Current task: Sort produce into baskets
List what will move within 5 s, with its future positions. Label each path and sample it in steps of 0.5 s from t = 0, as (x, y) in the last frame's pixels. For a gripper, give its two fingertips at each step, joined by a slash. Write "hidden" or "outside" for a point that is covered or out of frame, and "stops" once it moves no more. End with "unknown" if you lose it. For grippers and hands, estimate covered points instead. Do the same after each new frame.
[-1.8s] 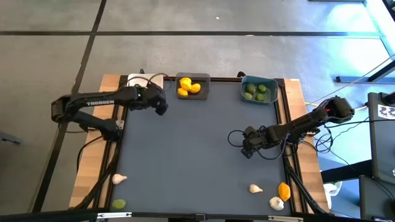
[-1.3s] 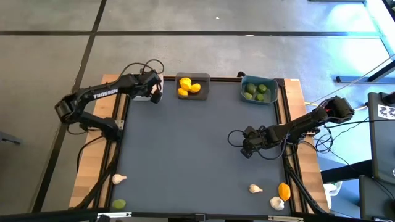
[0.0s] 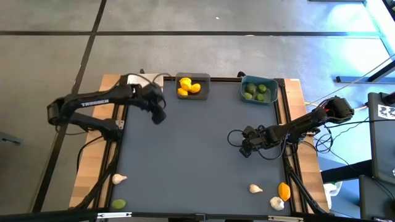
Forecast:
garlic bulb: (118, 179) (118, 179) (118, 179) (118, 179) (118, 179) hidden hidden hidden (152, 132) (154, 118) hidden
robot's left gripper: (160, 107)/(163, 112) (168, 128)/(169, 140) (164, 144)/(164, 157) (142, 160)/(144, 173) (129, 171)/(132, 184) (120, 171)/(121, 183) (123, 174)/(122, 178) (129, 171)/(130, 175) (151, 145)/(152, 149) (155, 116)/(157, 120) (150, 97)/(154, 99)

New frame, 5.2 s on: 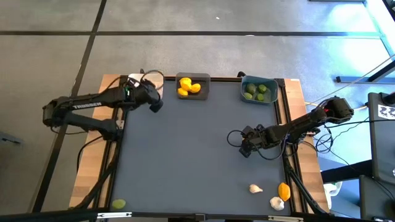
robot's left gripper: (150, 89)/(153, 92) (143, 78)/(146, 80) (142, 82)/(146, 84) (142, 82)/(149, 87) (153, 88)/(160, 95) (167, 110)/(171, 123) (165, 139)/(167, 152) (150, 160)/(151, 174) (138, 173)/(139, 188) (123, 189)/(124, 204) (118, 194)/(119, 209)

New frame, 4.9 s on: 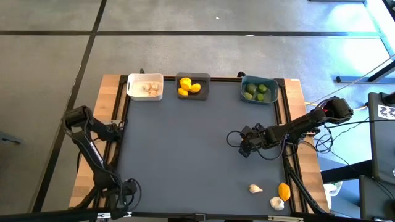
green lime: hidden hidden hidden (166, 168) (188, 153) (200, 145) (205, 145) (206, 146) (206, 146) (222, 129) (233, 115)
robot's left gripper: (117, 195)/(119, 210) (119, 197)/(120, 205) (134, 193)/(135, 198) (168, 166)/(168, 173) (191, 149)/(191, 156) (203, 139)/(204, 146) (208, 143)/(208, 150) (208, 143)/(208, 150) (204, 141)/(205, 154) (197, 149)/(197, 161) (198, 149)/(199, 160)
robot's right gripper: (241, 143)/(246, 135) (241, 143)/(246, 135) (241, 149)/(246, 141) (229, 152)/(232, 143) (213, 153)/(213, 142) (204, 154)/(203, 142) (203, 154)/(203, 142) (203, 150)/(203, 146) (203, 151)/(203, 146) (218, 136)/(219, 132) (240, 110)/(243, 107)

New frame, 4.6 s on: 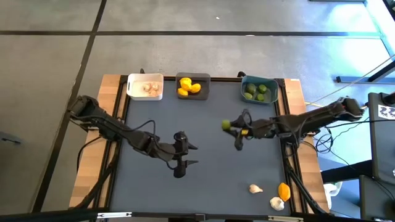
green lime: (226, 125) (234, 113) (243, 100) (250, 91) (252, 93) hidden (256, 94) stops
robot's right gripper: (223, 130)/(224, 126) (243, 106)/(246, 103) (252, 96)/(256, 94) (256, 97)/(260, 95) (256, 98)/(262, 95) (250, 98)/(256, 94) (241, 121)/(246, 115) (241, 145)/(245, 138) (253, 171)/(254, 162) (263, 190)/(264, 181) (260, 195)/(261, 189)

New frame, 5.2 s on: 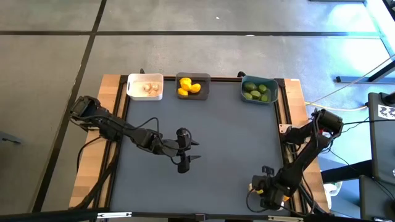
garlic bulb: (254, 188) (250, 179) (238, 159) (223, 147) (216, 144) (214, 144) (210, 142) (195, 132) (178, 119) hidden hidden
robot's left gripper: (199, 145)/(200, 156) (200, 145)/(201, 156) (204, 141)/(205, 153) (206, 135)/(208, 150) (213, 138)/(214, 154) (215, 140)/(216, 150) (215, 141)/(216, 147) (198, 135)/(199, 141) (167, 105)/(170, 109) (151, 89)/(156, 92) (143, 84)/(148, 87)
robot's right gripper: (258, 192)/(259, 187) (255, 185)/(255, 184) (243, 161)/(243, 160) (225, 150)/(225, 149) (217, 145)/(217, 145) (215, 147)/(215, 146) (215, 150)/(216, 146) (231, 165)/(231, 159) (234, 161)/(235, 155) (233, 160)/(234, 154) (233, 158)/(234, 152)

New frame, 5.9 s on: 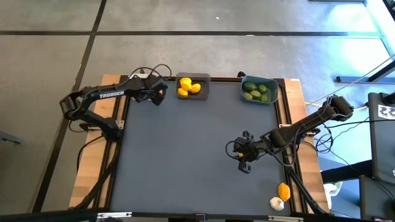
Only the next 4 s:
robot's left gripper: (145, 85)/(152, 91) (154, 92)/(161, 98) (157, 96)/(163, 102) stops
robot's right gripper: (232, 158)/(233, 152) (245, 179)/(246, 174) (267, 197)/(272, 188) (273, 205)/(279, 199) (277, 206)/(282, 201) (272, 201)/(276, 196) (278, 204)/(282, 199) (278, 207)/(280, 203) (275, 205)/(275, 204)

